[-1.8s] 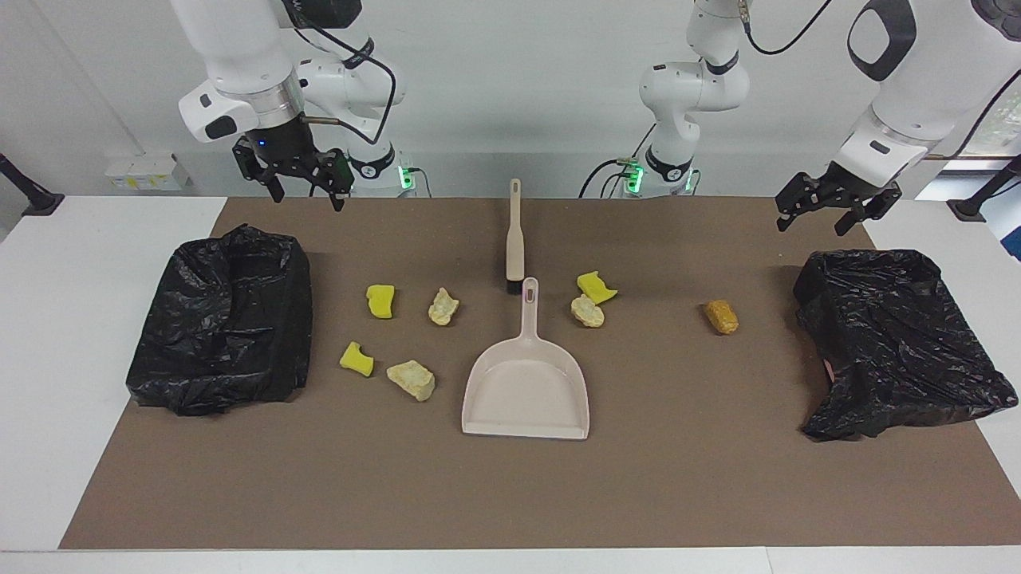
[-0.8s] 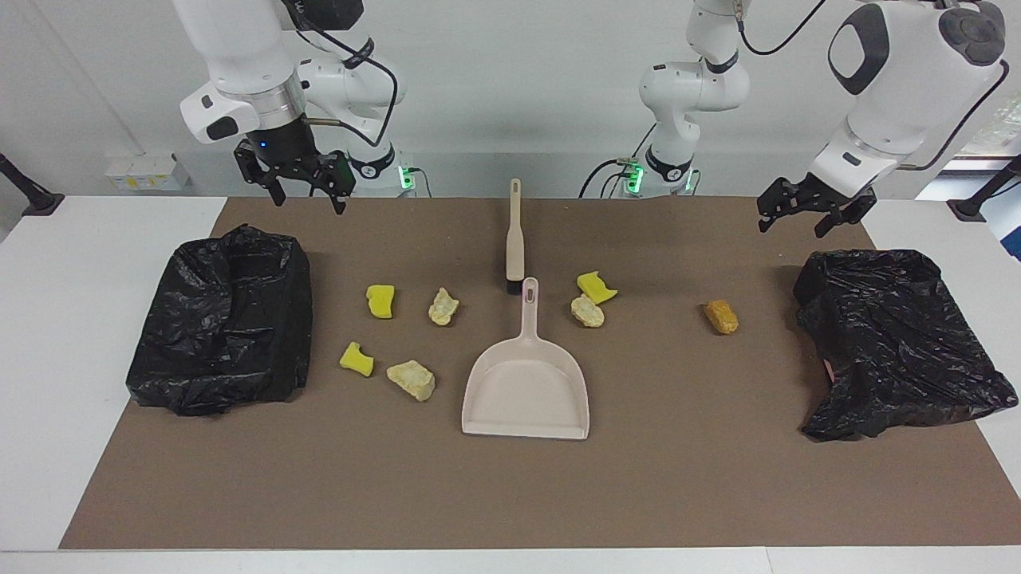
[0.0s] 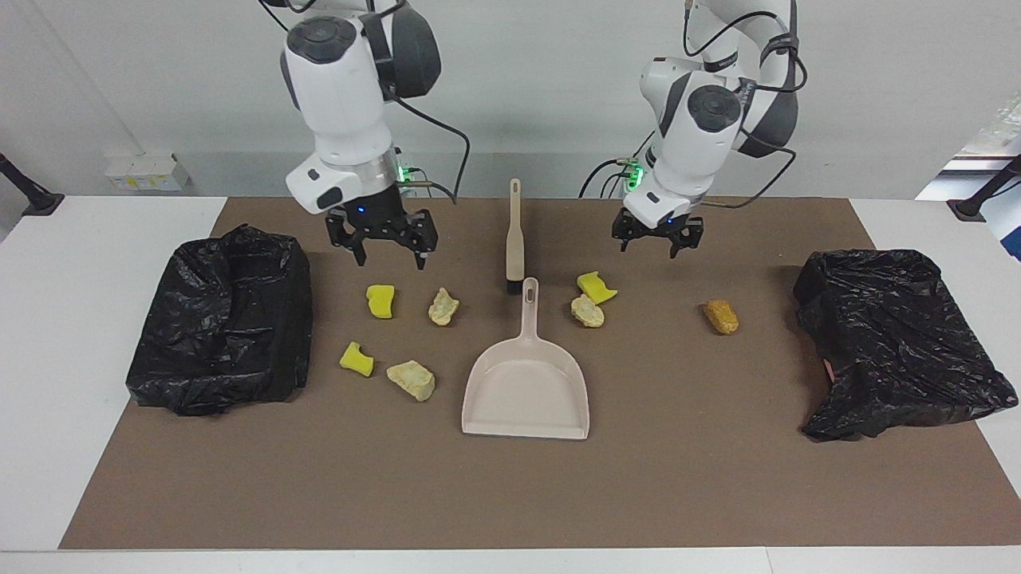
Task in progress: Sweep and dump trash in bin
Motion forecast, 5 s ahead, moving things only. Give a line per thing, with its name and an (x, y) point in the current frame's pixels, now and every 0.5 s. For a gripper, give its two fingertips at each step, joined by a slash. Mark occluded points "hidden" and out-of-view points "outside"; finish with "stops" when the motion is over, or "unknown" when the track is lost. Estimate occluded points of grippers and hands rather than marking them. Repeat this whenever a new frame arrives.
beige dustpan: (526, 383) (526, 383) (526, 383) (526, 383) (526, 384) (516, 378) (502, 354) (491, 322) (490, 312) (514, 315) (531, 316)
beige hand brush: (515, 244) (515, 244) hidden hidden hidden (557, 254) (600, 270) (681, 300) (745, 307) (739, 308) (679, 311)
yellow sponge piece: (595, 287) (595, 287) (595, 287) (595, 287) (595, 287) (595, 287) (603, 291) (617, 298) stops
pale bread chunk: (587, 311) (587, 311) (587, 311) (587, 311) (587, 311) (587, 311) (611, 325) (646, 348) (632, 349) (628, 350) (620, 351)
brown bread roll: (721, 316) (721, 316) (721, 316) (721, 316) (721, 316) (721, 316) (721, 316) (721, 316) (721, 316) (708, 317) (655, 320)
robot's left gripper: (622, 249)/(667, 255) (542, 234)/(582, 238) (502, 213)/(539, 217) (495, 210)/(530, 214) (511, 217)/(521, 218) (525, 221)/(535, 221) (577, 241)/(588, 239) (655, 264)/(666, 262) (731, 273)/(742, 269) (716, 274)/(727, 271) (660, 276)/(671, 275)
robot's right gripper: (367, 264)/(421, 267) (458, 298)/(507, 301) (506, 316)/(551, 317) (506, 320)/(548, 321) (520, 319)/(538, 319) (506, 316)/(521, 314) (433, 298)/(446, 288) (418, 297)/(424, 284) (414, 307)/(415, 293) (459, 310)/(458, 297) (473, 315)/(472, 302)

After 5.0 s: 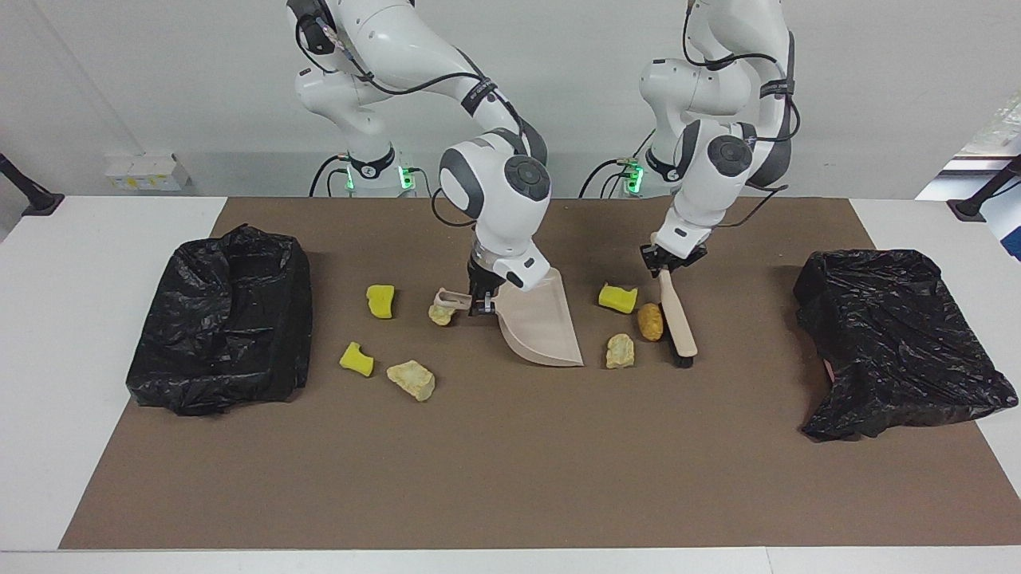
beige dustpan: (531, 316) (531, 316) (531, 316) (531, 314) (532, 311) (533, 305) (534, 301) (530, 302) (512, 303) (440, 295) (339, 282)
beige hand brush: (675, 311) (608, 311) (585, 304) (588, 297) (619, 283) (614, 267) (583, 268) (579, 278) (606, 281) (575, 260) (558, 251)
yellow sponge piece: (617, 298) (603, 289) (595, 287) (589, 285) (587, 285) (581, 287) (560, 290) (540, 298) (526, 301) (460, 294) (359, 279)
pale bread chunk: (619, 351) (589, 351) (549, 338) (524, 329) (525, 324) (529, 318) (530, 314) (523, 316) (503, 319) (430, 314) (325, 301)
brown bread roll: (651, 320) (586, 316) (545, 304) (520, 295) (518, 291) (521, 285) (521, 282) (517, 283) (501, 284) (437, 275) (340, 260)
robot's left gripper: (657, 276)/(668, 275) (601, 276)/(611, 278) (559, 258)/(569, 262) (574, 265)/(585, 266) (599, 255)/(608, 251) (584, 234)/(592, 230) (557, 235)/(567, 234) (563, 244)/(573, 244) (597, 249)/(608, 248) (560, 227)/(571, 226) (540, 225)/(555, 224)
robot's right gripper: (473, 315)/(472, 302) (473, 315)/(472, 302) (472, 315)/(471, 302) (472, 316)/(470, 303) (474, 316)/(471, 303) (477, 311)/(474, 299) (477, 309)/(473, 297) (472, 310)/(469, 298) (449, 309)/(447, 296) (366, 295)/(368, 283) (242, 289)/(247, 275)

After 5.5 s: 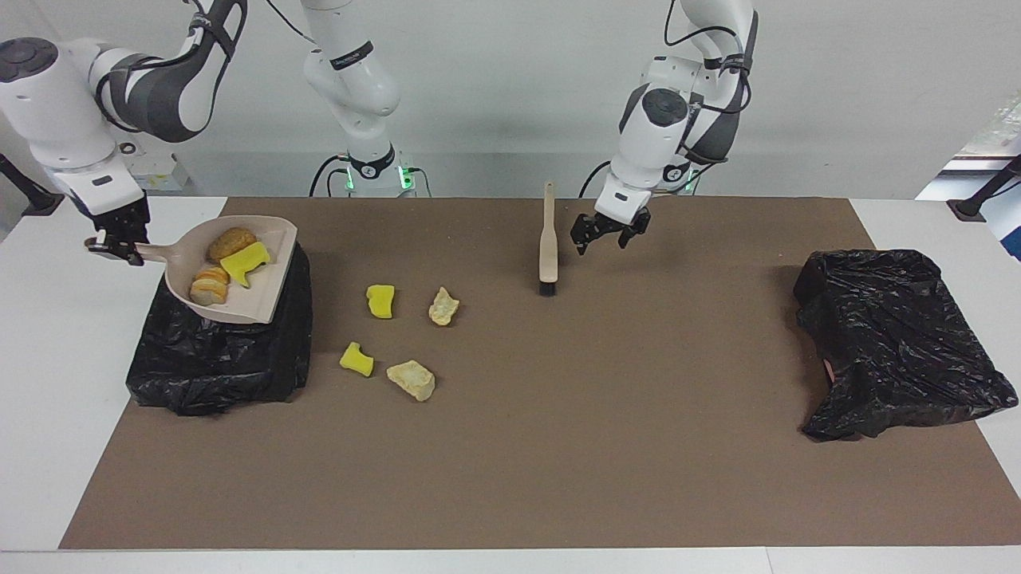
beige dustpan: (228, 266) (194, 267) (180, 267) (173, 258) (171, 253) (252, 291) (347, 347) (452, 397) (522, 408) (545, 407) (550, 406)
yellow sponge piece: (246, 262) (218, 265) (227, 273) (250, 276) (258, 277) hidden (258, 277) stops
pale bread chunk: (209, 285) (180, 286) (192, 288) (239, 295) (265, 300) hidden (265, 300) stops
brown bread roll: (231, 244) (205, 245) (217, 247) (257, 248) (278, 249) stops
robot's left gripper: (579, 252)/(617, 246) (667, 276)/(707, 270) (728, 290)/(772, 287) (766, 249)/(817, 248) (773, 237)/(826, 239) (777, 235)/(830, 236) (778, 230)/(832, 232) (777, 230)/(831, 232) (774, 228)/(827, 230) (769, 226)/(822, 228) (763, 223)/(815, 226)
robot's right gripper: (140, 265)/(147, 252) (85, 256)/(91, 242) (86, 245)/(91, 231) (89, 231)/(90, 216) (68, 219)/(70, 203) (149, 237)/(159, 224) (280, 288)/(295, 279) (416, 326)/(432, 321) (525, 337)/(540, 337) (544, 337)/(559, 338) (547, 337)/(562, 338)

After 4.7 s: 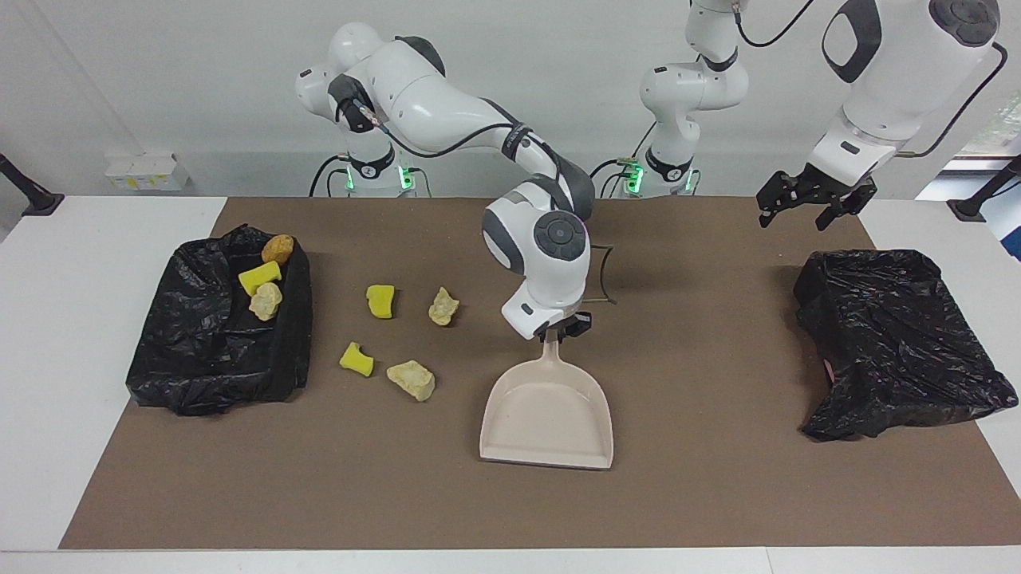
beige dustpan: (547, 408) (554, 403) (554, 403) (554, 403) (554, 403) (554, 403) (554, 404) (567, 407) (597, 412) (594, 408) (583, 387)
beige hand brush: hidden hidden hidden (547, 246) (547, 246) (547, 246) (547, 244) (520, 237) (451, 227) (387, 241) (371, 258)
robot's left gripper: (766, 223)/(819, 225) (757, 230)/(810, 233) (737, 255)/(790, 259) (687, 286)/(739, 292) (603, 307)/(651, 312) (549, 317)/(595, 321) (536, 324)/(577, 328) (559, 335)/(574, 336) (611, 336)/(626, 340) (636, 339)/(650, 348) (651, 340)/(660, 353)
robot's right gripper: (544, 339)/(559, 340) (547, 334)/(570, 335) (544, 311)/(586, 312) (530, 235)/(575, 237) (533, 204)/(572, 207) (531, 208)/(568, 211) (542, 211)/(559, 213) (544, 207)/(555, 208) (467, 187)/(477, 190) (401, 205)/(411, 211) (385, 219)/(394, 225)

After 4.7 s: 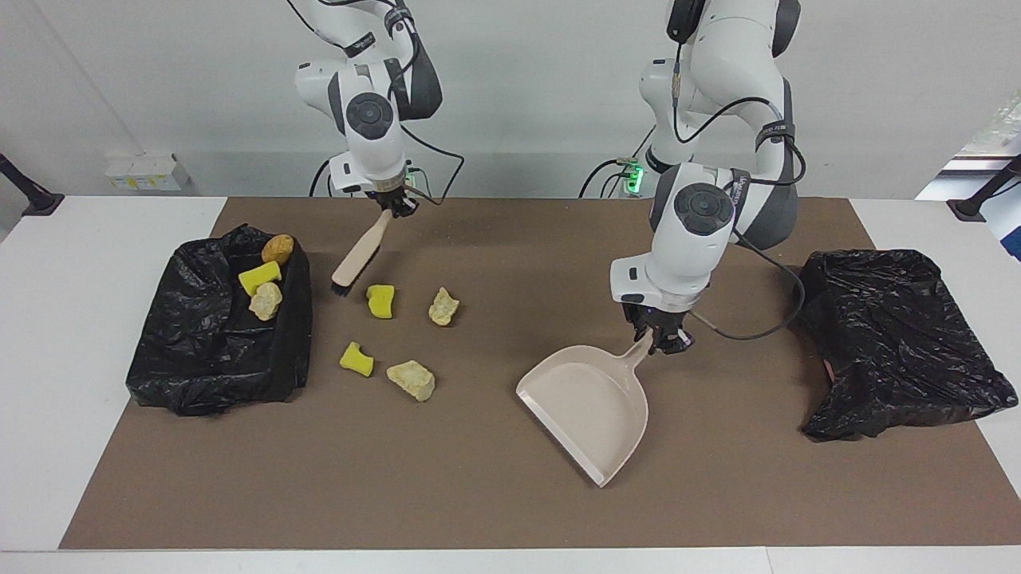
beige dustpan: (590, 405) (579, 378) (554, 351) (536, 330) (538, 329) (542, 334) (540, 336) (537, 337) (536, 335) (534, 329) (531, 322)
beige hand brush: (365, 249) (373, 263) (442, 270) (500, 274) (507, 283) (453, 313) (373, 333) (334, 345) (367, 347) (434, 324) (500, 296)
yellow sponge piece: (380, 300) (381, 300) (450, 314) (513, 327) (547, 333) (551, 339) (552, 341) (550, 341) (549, 338) (549, 332) (549, 325)
crusty bread chunk: (444, 306) (444, 306) (482, 303) (519, 300) (542, 300) (539, 307) (536, 310) (532, 311) (530, 310) (528, 304) (526, 298)
yellow sponge piece: (356, 359) (356, 359) (356, 359) (356, 359) (356, 359) (356, 359) (356, 359) (363, 357) (392, 350) (457, 333) (523, 316)
large pale bread chunk: (412, 379) (412, 379) (412, 379) (412, 379) (412, 379) (412, 379) (412, 379) (412, 379) (412, 379) (457, 370) (509, 359)
robot's left gripper: (641, 340)/(653, 351) (647, 337)/(654, 350) (631, 329)/(635, 342) (602, 309)/(603, 321) (602, 309)/(605, 320) (607, 310)/(610, 322) (606, 309)/(611, 320) (601, 302)/(607, 313) (599, 299)/(605, 310) (596, 293)/(602, 304) (592, 289)/(597, 300)
robot's right gripper: (387, 210)/(397, 215) (392, 227)/(402, 231) (446, 238)/(457, 241) (503, 232)/(514, 231) (491, 245)/(502, 243) (441, 275)/(453, 274) (368, 286)/(380, 288) (330, 298)/(342, 302) (347, 303)/(359, 303) (435, 284)/(446, 281) (474, 255)/(485, 250)

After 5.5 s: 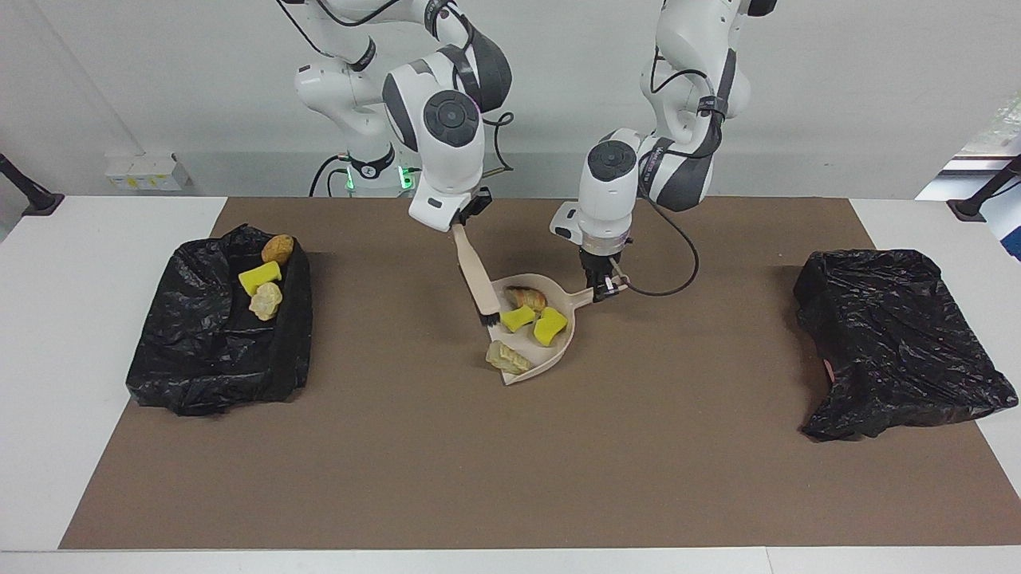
beige dustpan: (531, 322) (531, 322) (531, 322) (530, 321) (546, 327) (588, 335) (650, 341) (712, 333) (799, 313) (877, 291) (913, 287)
beige hand brush: (474, 271) (434, 311) (447, 318) (488, 287) (483, 267) (485, 250) (503, 240) (508, 242) stops
yellow sponge piece: (549, 325) (549, 325) (549, 325) (548, 324) (565, 329) (608, 338) (671, 345) (732, 340) (819, 319) (898, 297) (938, 292)
crusty bread chunk: (526, 298) (526, 298) (526, 298) (526, 297) (545, 301) (586, 308) (645, 312) (704, 306) (784, 285) (862, 265) (903, 262)
yellow sponge piece: (517, 317) (517, 317) (517, 317) (517, 315) (533, 318) (573, 324) (635, 328) (695, 321) (777, 301) (853, 280) (887, 277)
large pale bread chunk: (509, 359) (509, 359) (510, 358) (519, 344) (538, 345) (579, 353) (640, 359) (702, 353) (789, 332) (867, 310) (900, 306)
robot's left gripper: (592, 290)/(597, 301) (592, 290)/(597, 301) (592, 290)/(597, 301) (592, 292)/(597, 303) (602, 298)/(606, 310) (657, 315)/(661, 327) (729, 323)/(734, 336) (787, 315)/(794, 328) (885, 291)/(893, 304) (970, 264)/(980, 277) outside
robot's right gripper: (450, 225)/(462, 222) (410, 271)/(423, 268) (413, 282)/(426, 279) (466, 244)/(478, 239) (451, 215)/(463, 213) (475, 207)/(487, 206) (500, 198)/(510, 198) (498, 205)/(508, 205) (503, 210)/(513, 209) (501, 210)/(522, 209) (494, 220)/(528, 219)

